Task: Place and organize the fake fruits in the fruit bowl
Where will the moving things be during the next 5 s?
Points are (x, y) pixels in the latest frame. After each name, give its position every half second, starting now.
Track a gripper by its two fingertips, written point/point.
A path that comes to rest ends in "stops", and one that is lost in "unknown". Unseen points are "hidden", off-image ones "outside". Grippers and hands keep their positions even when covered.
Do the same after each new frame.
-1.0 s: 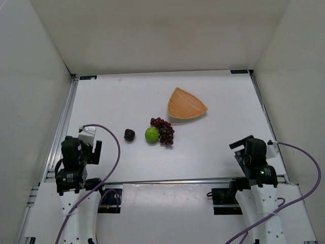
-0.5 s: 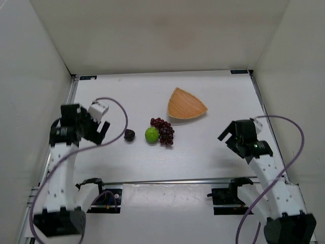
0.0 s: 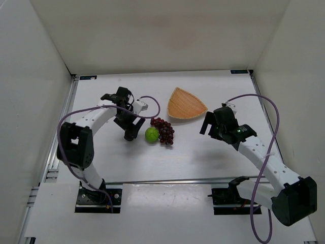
dark round fruit: (129, 135) (129, 135) (143, 113) (176, 104) hidden (190, 105) (190, 105) (190, 106) (194, 104) (198, 104) (198, 104)
bunch of dark red grapes: (164, 131) (164, 131) (164, 131) (164, 131) (164, 131) (163, 131) (162, 131) (171, 102) (182, 101) (186, 103) (186, 103)
robot's left gripper: (125, 128)/(136, 137) (128, 132)/(134, 136) (142, 102)/(149, 108) (175, 100)/(182, 107) (170, 85)/(181, 96) (119, 103)/(133, 111) (112, 113)/(126, 122) (122, 124)/(134, 133) (138, 132)/(148, 142) (146, 132)/(155, 142) (148, 130)/(155, 138)
robot's right gripper: (202, 130)/(219, 135) (201, 129)/(218, 134) (201, 127)/(218, 131) (202, 124)/(219, 128) (179, 136)/(195, 132) (159, 134)/(173, 130) (164, 132)/(168, 131) (172, 108)/(176, 108) (181, 101)/(192, 101) (181, 93)/(197, 94) (190, 90)/(207, 92)

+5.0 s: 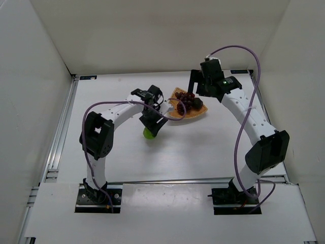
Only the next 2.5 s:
green round fruit: (150, 132) (169, 99) (174, 106) (175, 103) stops
robot's left gripper: (148, 128)/(155, 136) (167, 94)/(175, 102) (171, 102)/(180, 112) (156, 82)/(168, 94) (83, 124)/(101, 127) (71, 144)/(90, 143)
robot's right gripper: (190, 90)/(208, 93) (204, 99)/(221, 105) (212, 97)/(229, 104) (212, 102)/(229, 109) (223, 118)/(238, 128) (222, 121)/(236, 132)

